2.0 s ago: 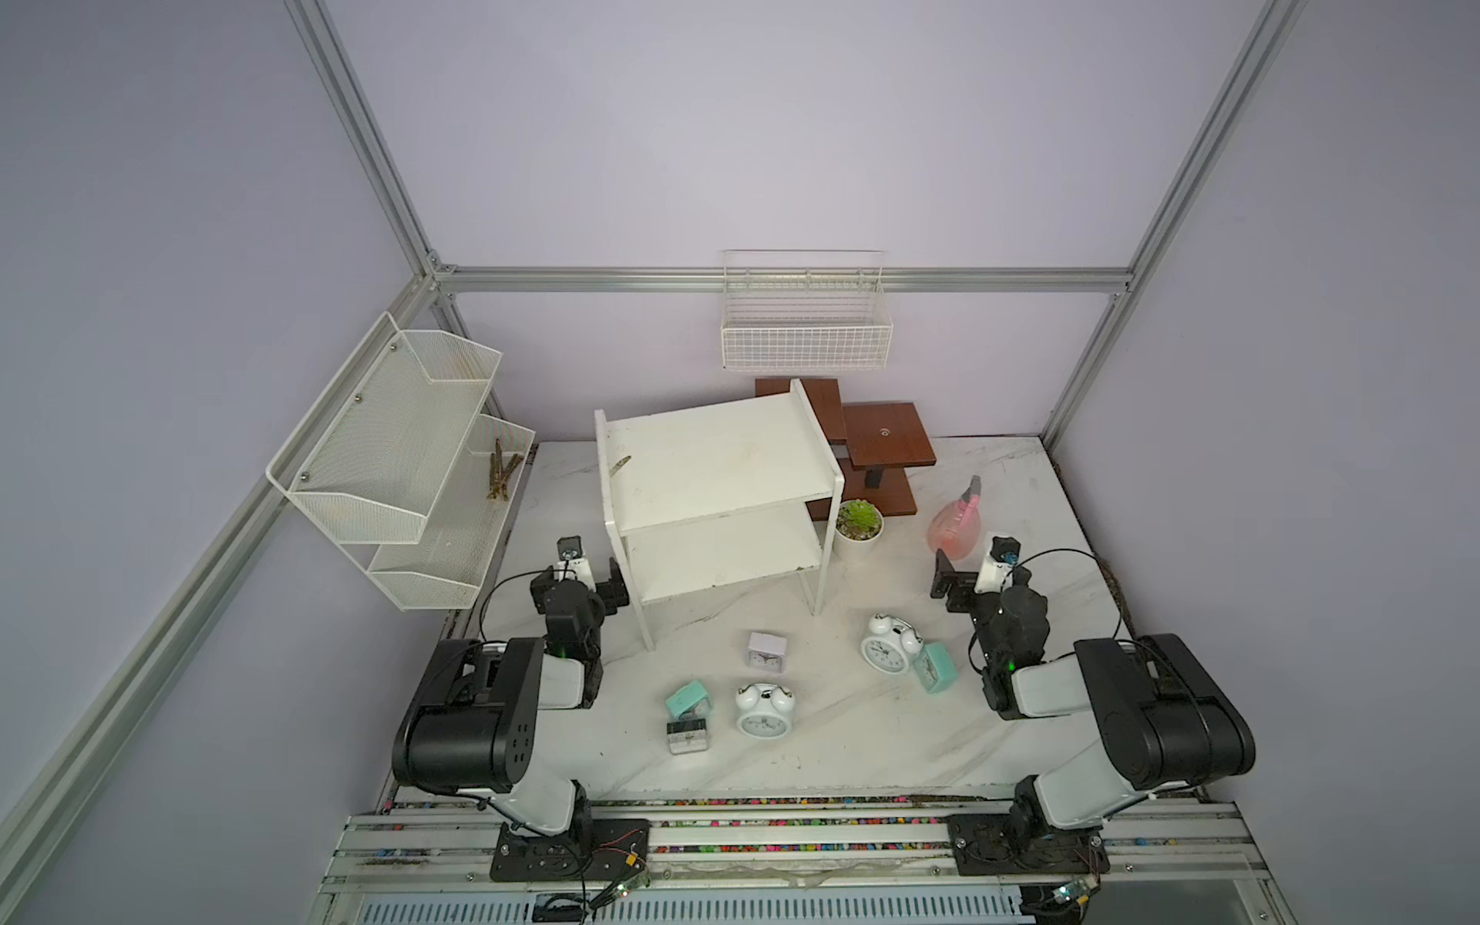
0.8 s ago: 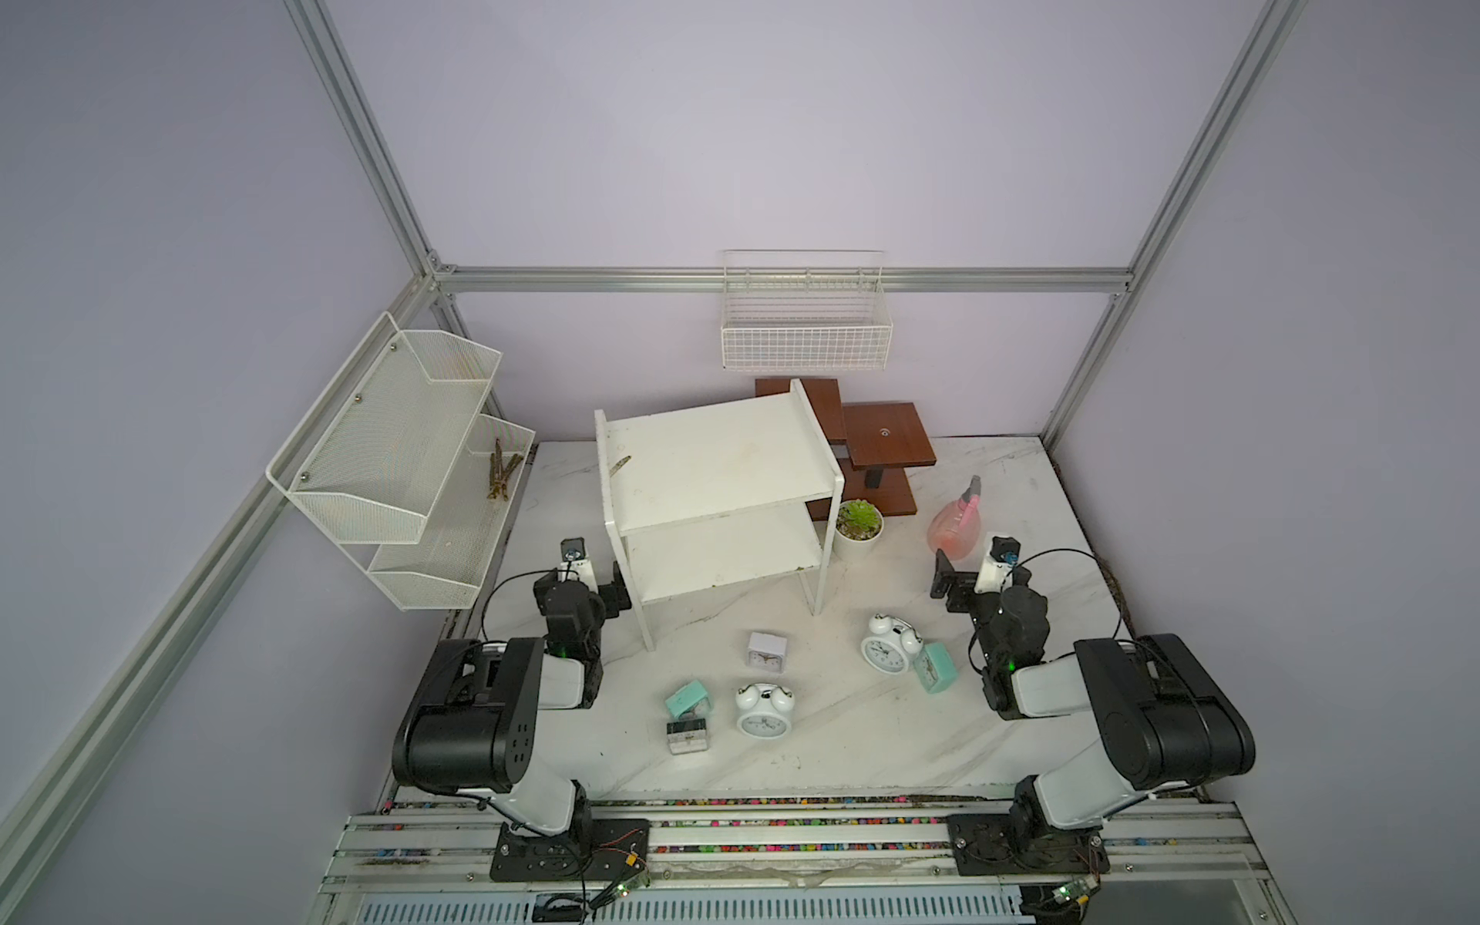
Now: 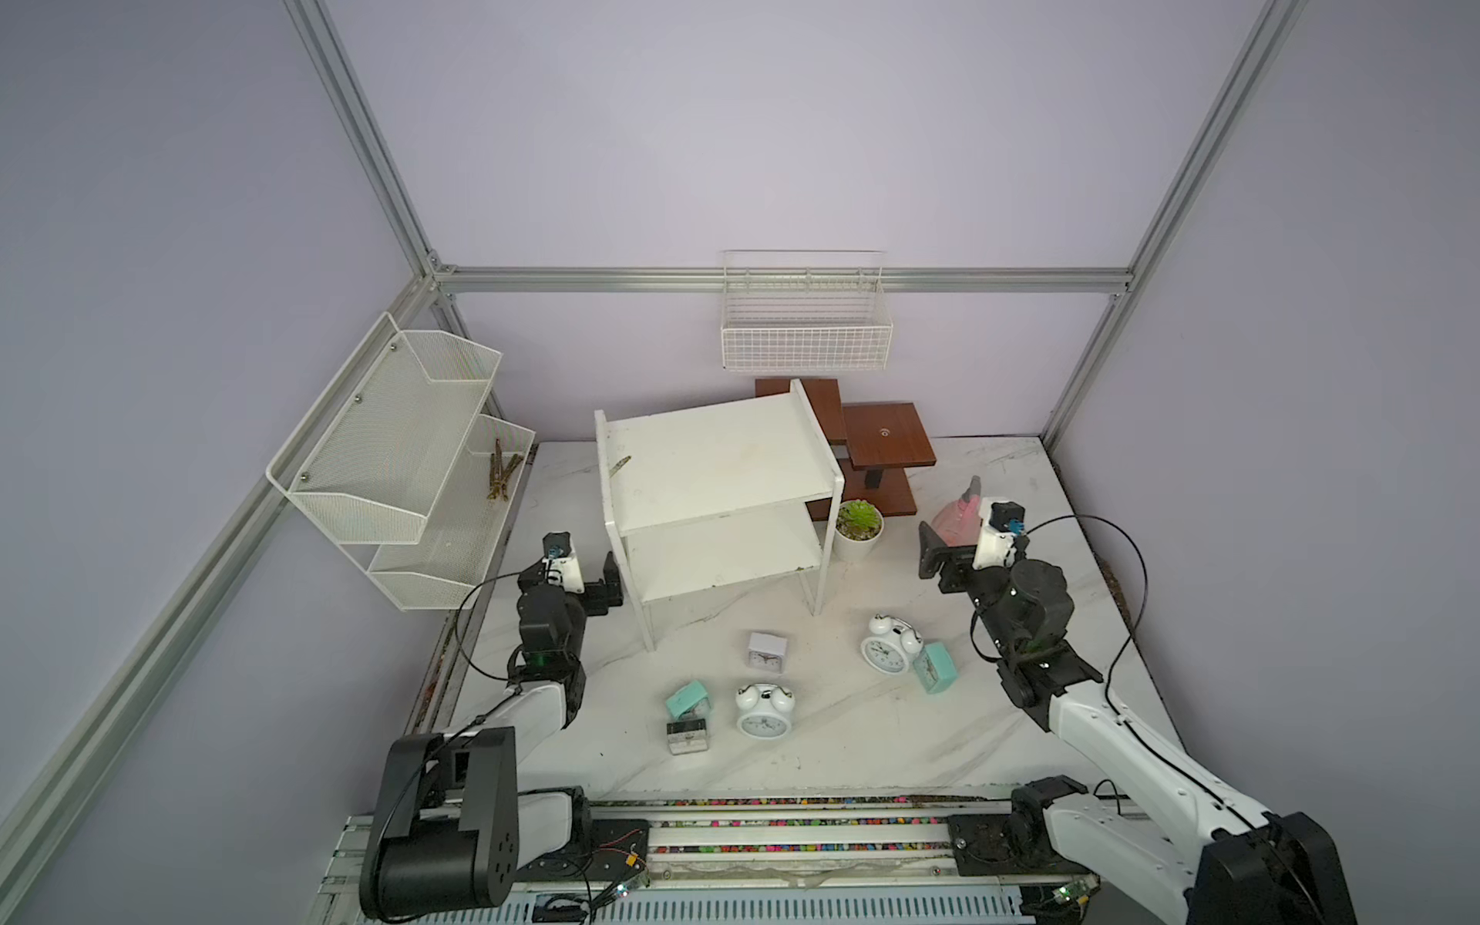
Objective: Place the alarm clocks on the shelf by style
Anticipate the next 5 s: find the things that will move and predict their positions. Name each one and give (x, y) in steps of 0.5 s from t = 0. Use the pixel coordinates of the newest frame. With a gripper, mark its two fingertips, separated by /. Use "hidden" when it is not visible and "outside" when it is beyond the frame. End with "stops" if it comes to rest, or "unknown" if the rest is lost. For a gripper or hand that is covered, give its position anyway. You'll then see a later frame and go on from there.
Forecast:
white twin-bell alarm clock: (765, 712) (765, 712) (765, 712) (765, 712) (765, 712) (765, 712) (765, 712) (763, 710) (761, 699) (724, 636) (698, 584)
robot's left gripper: (548, 556)/(609, 554) (543, 574)/(604, 580) (591, 581)/(638, 619) (624, 618)/(658, 668) (629, 631)/(662, 679) (630, 630)/(663, 679) (630, 630)/(663, 678) (630, 629)/(663, 678) (628, 627)/(662, 675) (615, 621)/(655, 663) (613, 622)/(654, 662)
robot's right gripper: (920, 525)/(979, 519) (830, 602)/(886, 586) (765, 677)/(826, 658) (748, 716)/(810, 709) (734, 725)/(795, 724) (732, 722)/(791, 722) (730, 708)/(788, 710) (731, 708)/(782, 709) (732, 702)/(785, 695) (693, 649)/(749, 634) (668, 595)/(727, 582)

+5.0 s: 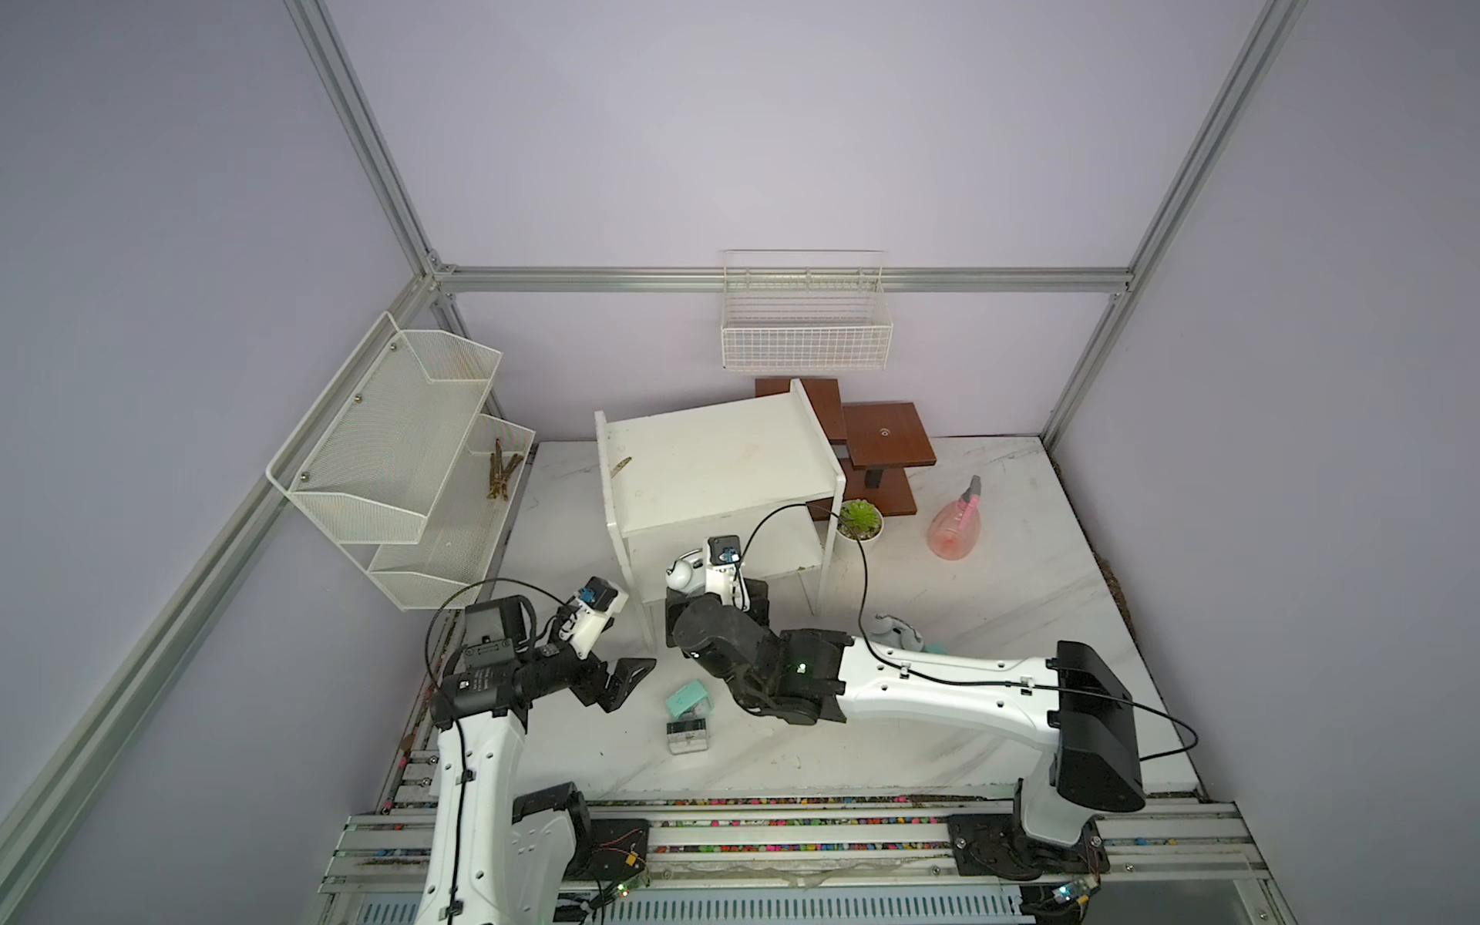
robot's left gripper: (613, 622)/(654, 662) (613, 622)/(654, 662) (611, 625)/(653, 665) (610, 625)/(653, 665) (610, 625)/(652, 665) (610, 625)/(652, 665) (625, 621)/(663, 665) (641, 598)/(675, 646) (646, 588)/(678, 629) (651, 590)/(676, 626) (658, 599)/(673, 621)
robot's right gripper: (668, 593)/(726, 581) (653, 582)/(710, 571) (647, 580)/(703, 573) (646, 578)/(702, 573) (646, 573)/(703, 568) (646, 572)/(702, 567) (670, 572)/(726, 571) (643, 604)/(699, 599) (634, 601)/(688, 598) (635, 598)/(687, 598) (645, 596)/(696, 599)

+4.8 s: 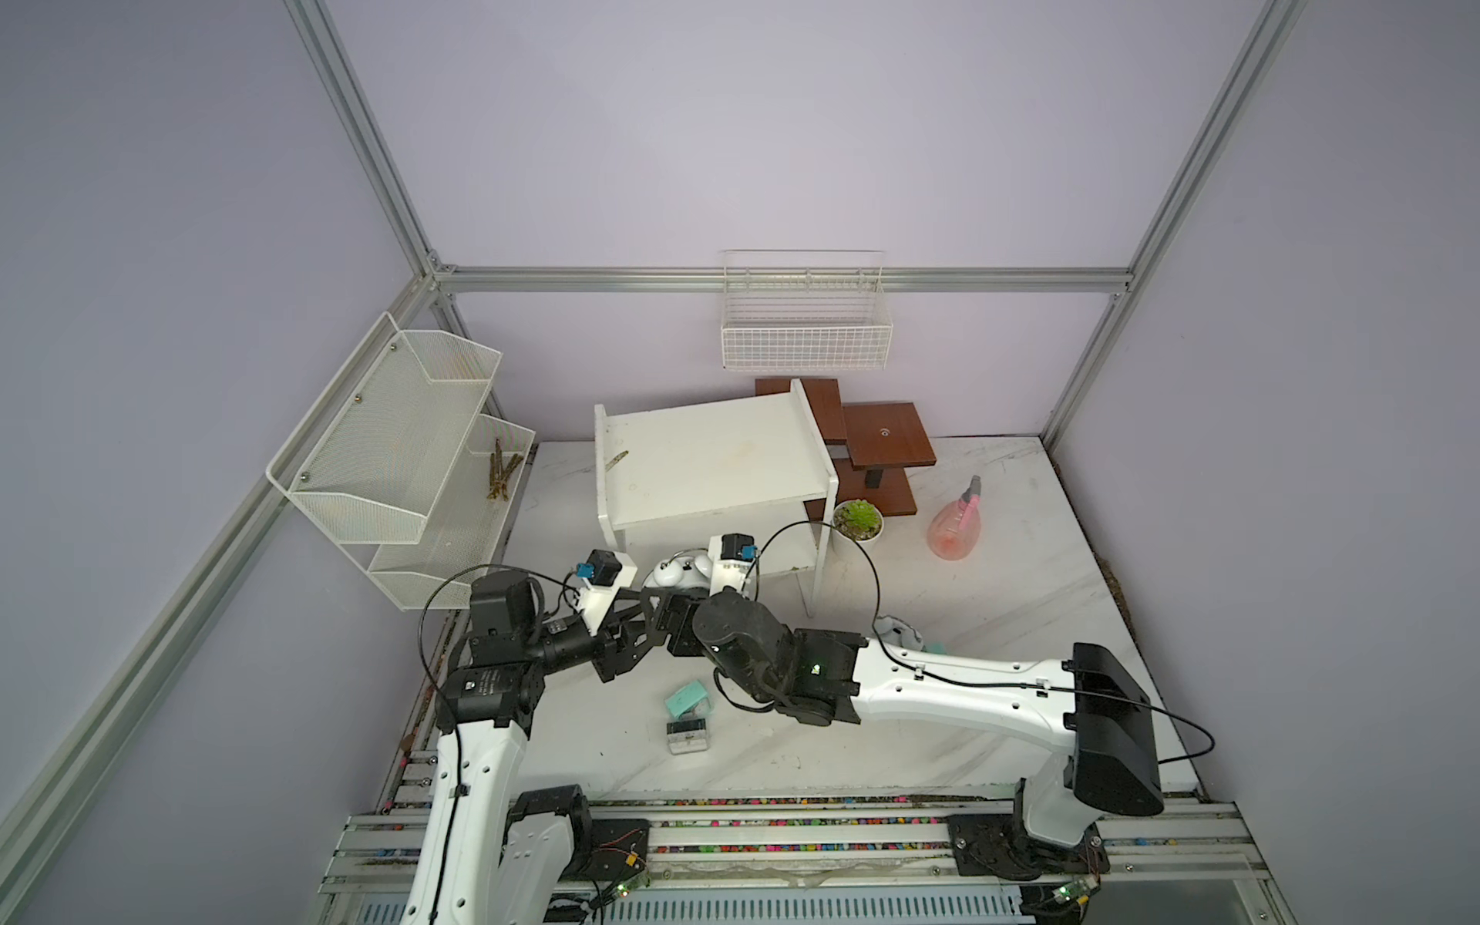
white twin-bell alarm clock: (680, 580) (687, 583) (684, 583) (684, 583) (696, 570) (697, 559) (684, 553) stops
robot's left gripper: (656, 598)/(673, 621) (661, 602)/(675, 622) (660, 601)/(675, 620) (659, 601)/(674, 619) (647, 596)/(679, 633) (626, 590)/(667, 624) (610, 588)/(657, 619) stops
robot's right gripper: (641, 598)/(692, 600) (654, 602)/(711, 603) (656, 597)/(709, 598) (653, 594)/(704, 596) (662, 586)/(715, 583) (671, 576)/(723, 570) (656, 563)/(709, 557) (648, 560)/(703, 553) stops

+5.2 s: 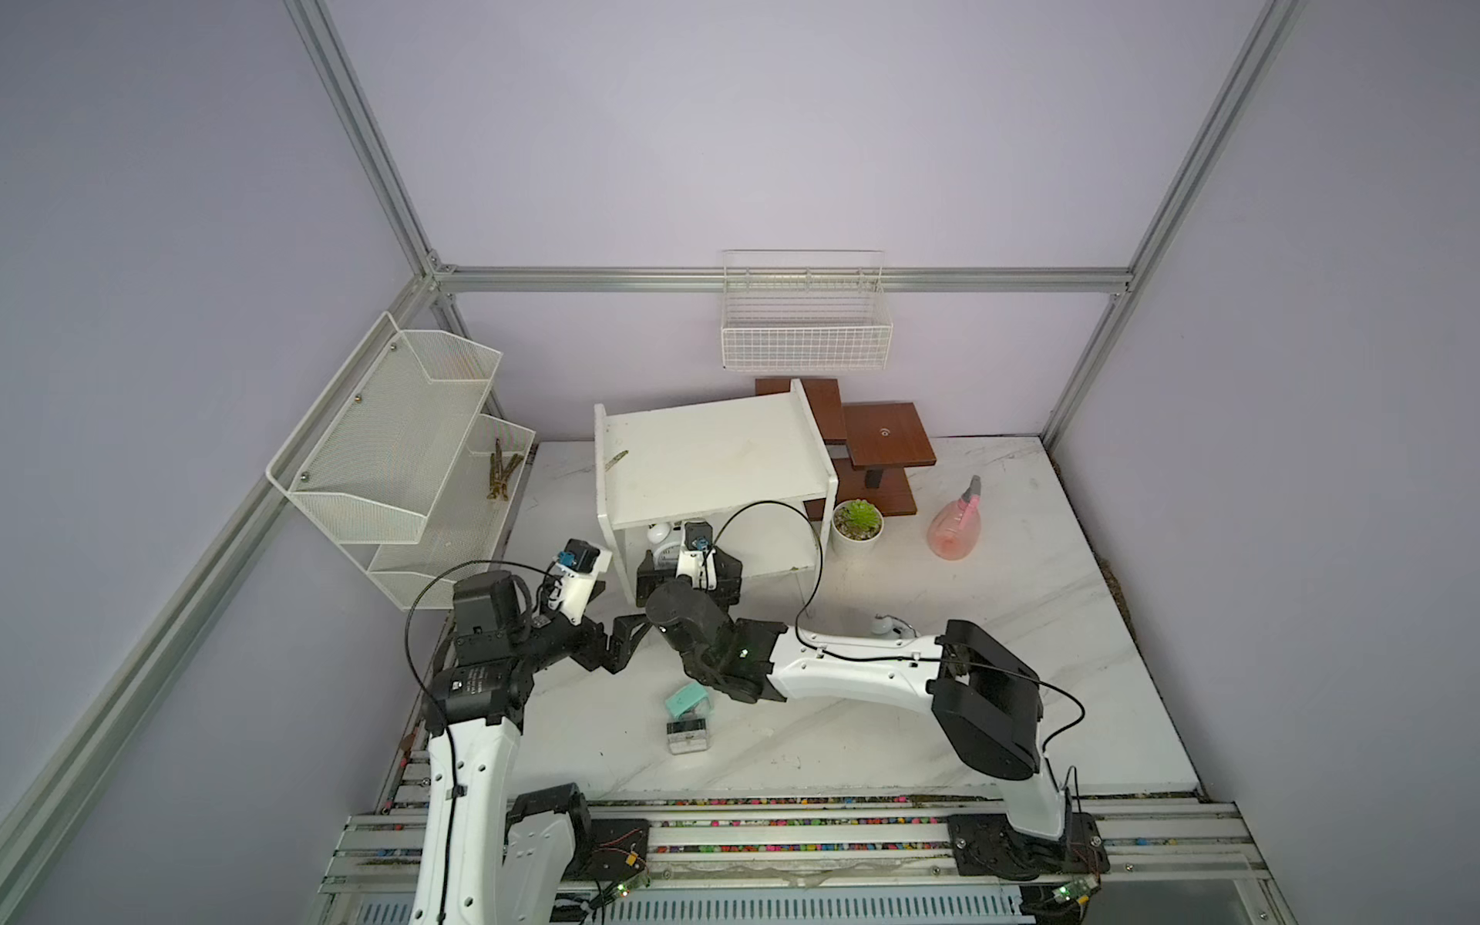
white twin-bell alarm clock: (890, 645) (890, 645) (890, 645) (890, 645) (890, 645) (890, 645) (890, 645) (888, 642) (881, 631) (828, 631) (758, 631)
robot's left gripper: (605, 585)/(653, 616) (615, 589)/(660, 623) (622, 595)/(663, 631) (623, 594)/(664, 631) (624, 595)/(665, 633) (625, 597)/(665, 635) (627, 598)/(666, 637) (628, 597)/(667, 637) (629, 598)/(667, 639) (646, 604)/(678, 651) (676, 617)/(703, 671)
robot's right gripper: (646, 555)/(710, 549) (659, 571)/(724, 561) (731, 622)/(795, 614) (830, 657)/(892, 662) (851, 654)/(907, 677) (858, 640)/(908, 675) (862, 632)/(911, 668) (863, 627)/(914, 660) (861, 619)/(909, 644) (796, 635)/(846, 643) (724, 639)/(771, 640)

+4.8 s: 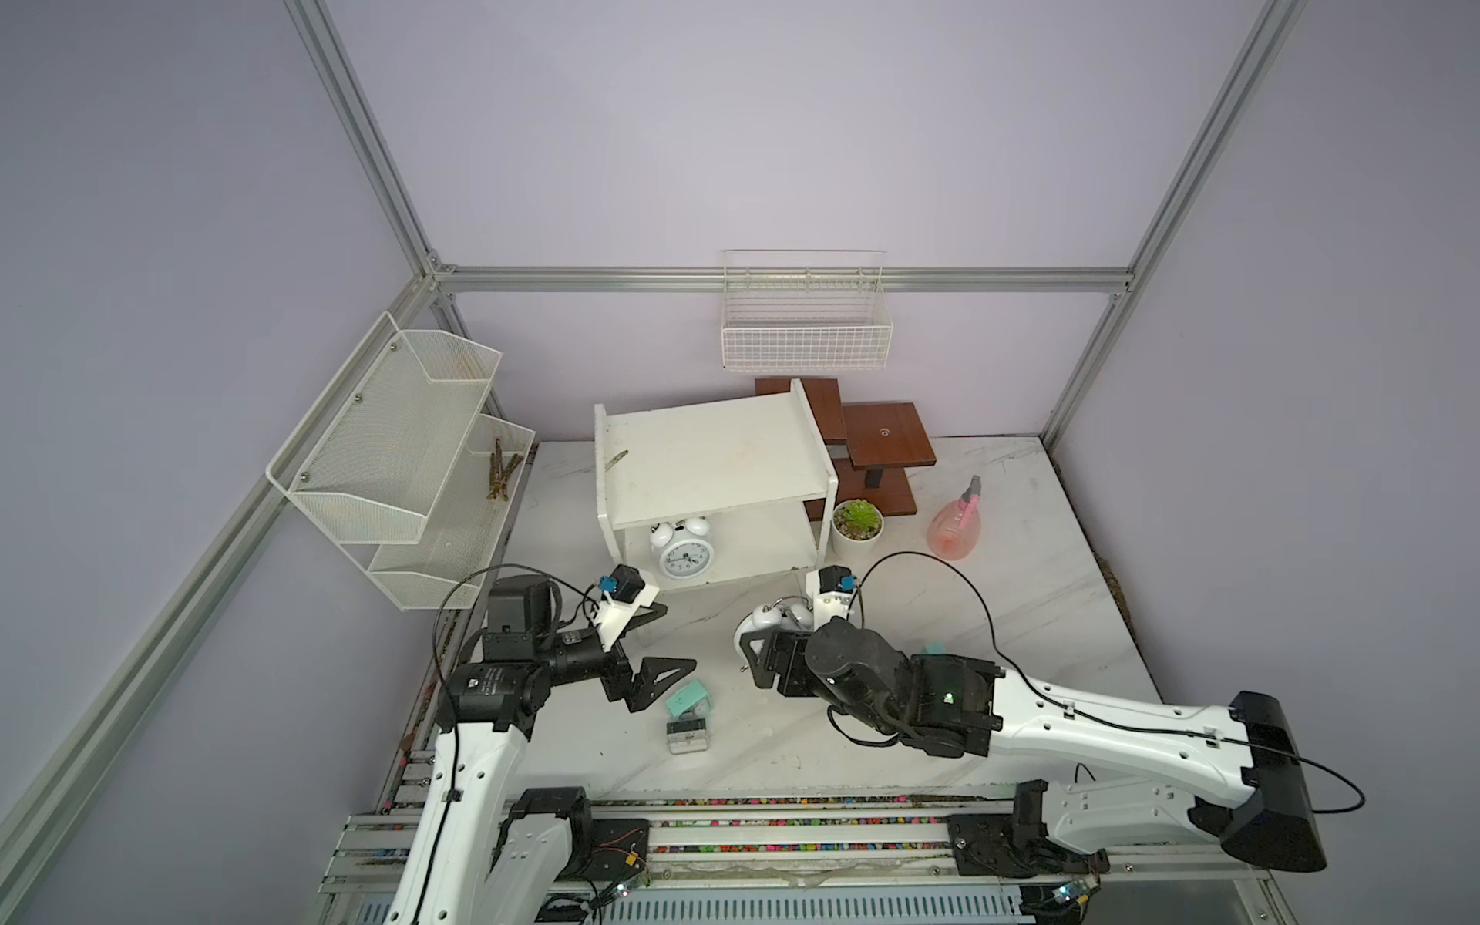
white twin-bell alarm clock: (775, 631) (733, 631) (729, 629) (728, 627) (724, 622) (724, 624) (725, 624) (752, 609) (771, 575) (765, 555) (759, 547)
robot's left gripper: (666, 610)/(694, 662) (688, 626)/(713, 676) (700, 631)/(719, 669) (704, 635)/(716, 660) (702, 637)/(715, 659) (701, 637)/(714, 659) (700, 637)/(714, 659) (692, 623)/(722, 673) stops
robot's right gripper: (744, 639)/(792, 641) (703, 639)/(750, 639) (696, 636)/(743, 637) (697, 630)/(744, 632) (700, 632)/(750, 638) (699, 624)/(743, 633) (696, 628)/(735, 635) (718, 623)/(766, 620) (752, 582)/(805, 578) (736, 567)/(790, 561) (735, 555)/(788, 552)

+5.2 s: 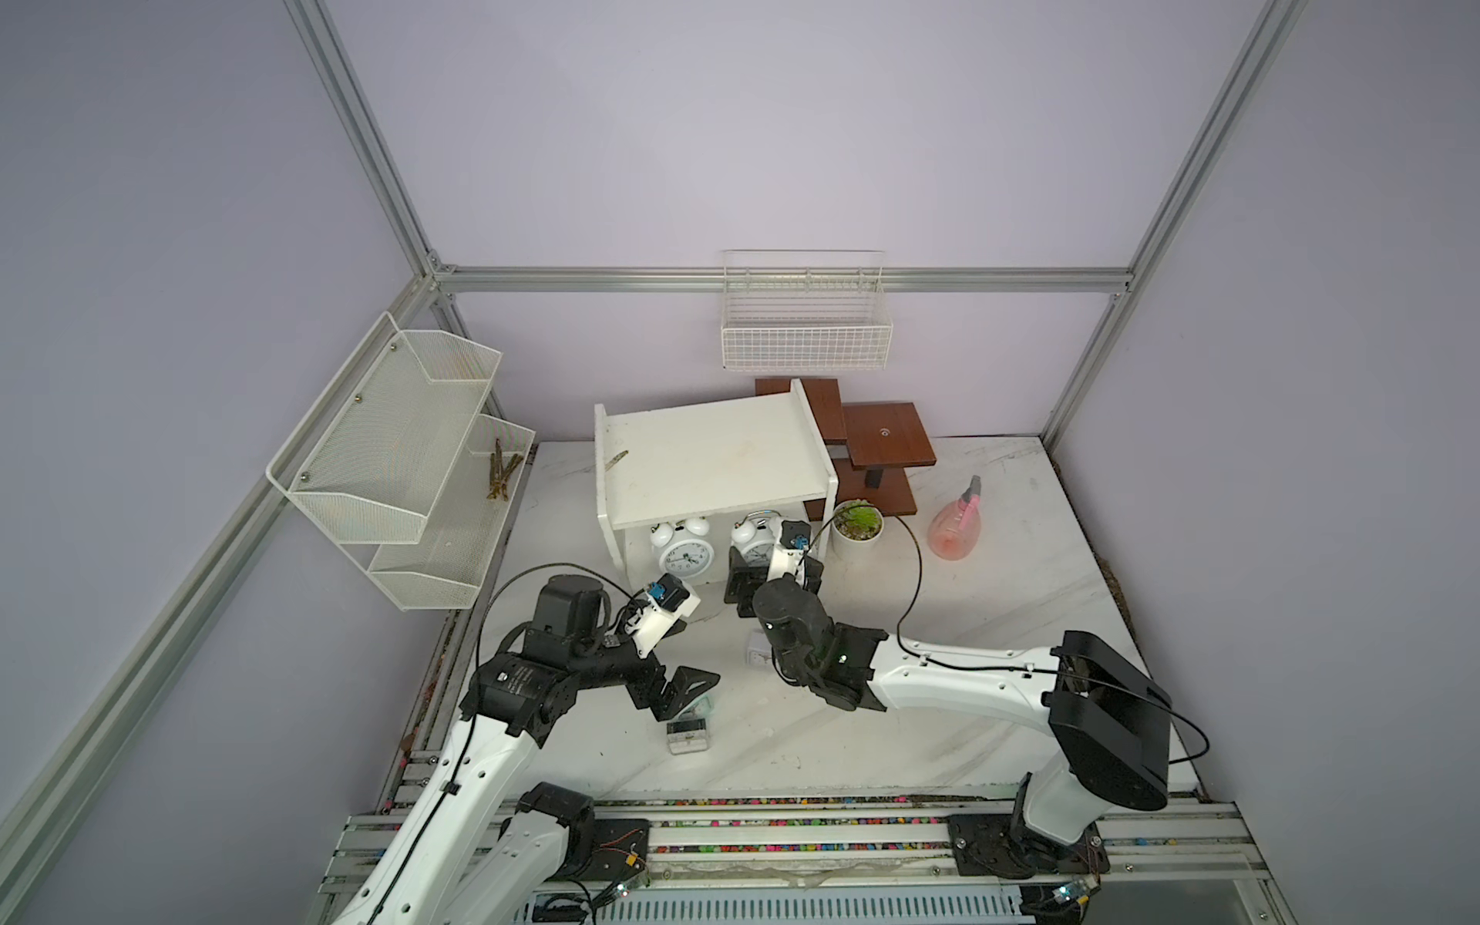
robot's right gripper: (733, 549)/(786, 548) (728, 541)/(780, 541) (729, 533)/(781, 533) (726, 531)/(783, 532) (726, 536)/(787, 536) (730, 595)/(790, 585) (706, 695)/(755, 672) (681, 743)/(735, 720) (652, 745)/(716, 732) (659, 740)/(719, 728) (667, 734)/(713, 724)

